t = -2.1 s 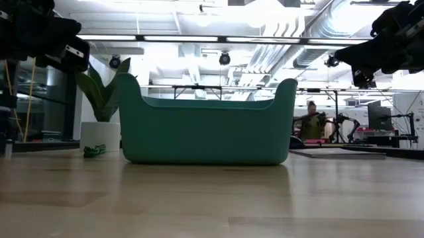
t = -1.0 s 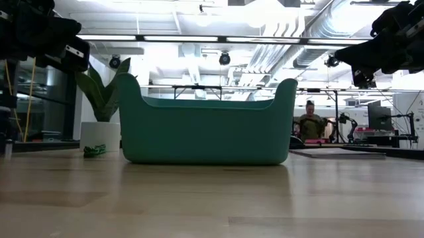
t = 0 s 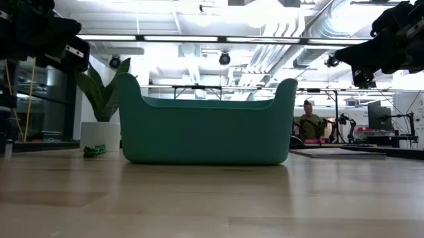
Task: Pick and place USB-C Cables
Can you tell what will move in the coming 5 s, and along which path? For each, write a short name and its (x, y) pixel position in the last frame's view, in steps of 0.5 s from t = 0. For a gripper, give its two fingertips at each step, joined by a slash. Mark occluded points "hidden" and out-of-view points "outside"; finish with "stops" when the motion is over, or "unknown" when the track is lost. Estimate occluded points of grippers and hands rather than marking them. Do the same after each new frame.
robot's left gripper: (77, 28)/(77, 28) (77, 28)/(77, 28) (77, 28)/(77, 28) (77, 28)/(77, 28) (77, 28)/(77, 28) (77, 28)/(77, 28) (77, 28)/(77, 28) (77, 28)/(77, 28) (77, 28)/(77, 28) outside outside

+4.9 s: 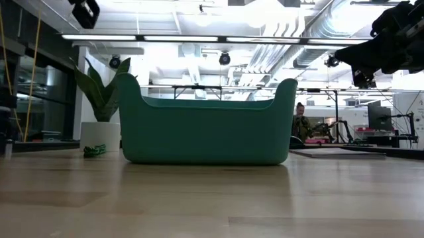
green coiled cable: (95, 151) (95, 151) (95, 151) (95, 151) (95, 151) (95, 151) (74, 146) (64, 108) (103, 8) hidden hidden
robot's left gripper: outside outside (99, 65)/(112, 50) (81, 118)/(103, 114) (87, 140)/(109, 134) (84, 156)/(106, 153) (81, 148)/(83, 148) (57, 121)/(57, 120) (129, 5)/(129, 5) outside outside

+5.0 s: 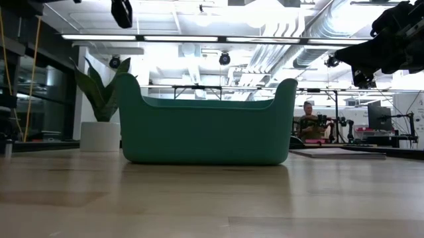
green coiled cable: hidden hidden hidden hidden (223, 20) (226, 19) (227, 19) (227, 19) (256, 26) (288, 12) (286, 10)
robot's left gripper: outside outside outside outside (224, 18)/(224, 18) (233, 22)/(233, 22) (233, 21)/(233, 21) (233, 22)/(233, 21) (211, 15)/outside outside outside
robot's right gripper: (333, 56)/(333, 56) (334, 27)/(334, 27) outside outside outside/(251, 16) outside/(230, 17) outside/(222, 12) (223, 5)/(223, 7) (244, 13)/(244, 14) outside outside

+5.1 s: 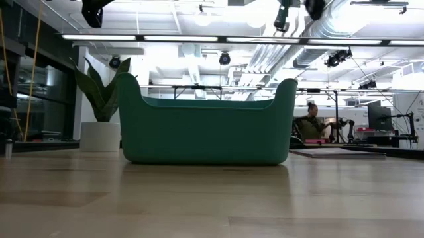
green coiled cable: (284, 11) (232, 51) (218, 97) hidden hidden hidden hidden hidden hidden hidden hidden
robot's right gripper: outside (211, 41)/(211, 42) (205, 120)/(205, 120) (204, 136)/(207, 137) (198, 134)/(212, 139) (186, 83)/(202, 94) (252, 12)/(259, 23) (291, 1)/(293, 18) outside outside outside/(289, 0)

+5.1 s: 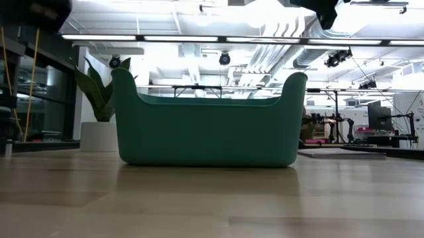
white coiled cable: hidden hidden hidden hidden hidden hidden hidden hidden hidden (216, 4) (226, 6)
robot's right gripper: outside/(289, 0) outside/(290, 3) outside/(290, 3) outside/(290, 4) outside/(290, 3) outside/(290, 0) outside outside/(284, 3) outside/(234, 17) outside/(223, 26) outside/(222, 23)

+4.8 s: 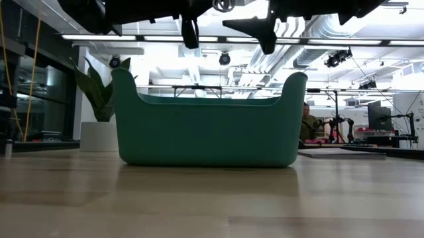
white coiled cable: (224, 3) (228, 10) (229, 10) (234, 10) (254, 6) hidden hidden (200, 45) (198, 96) hidden hidden
robot's left gripper: outside (237, 3)/(238, 2) (237, 1)/outside (238, 9)/outside (200, 14)/outside outside outside stops
robot's right gripper: outside/(222, 23) outside/(222, 25) (222, 7)/(222, 18) (222, 11)/(222, 14) (254, 8)/(254, 8) outside outside (215, 61)/(215, 61) (212, 120)/(211, 120) (214, 133)/(213, 133) (213, 136)/(209, 135)

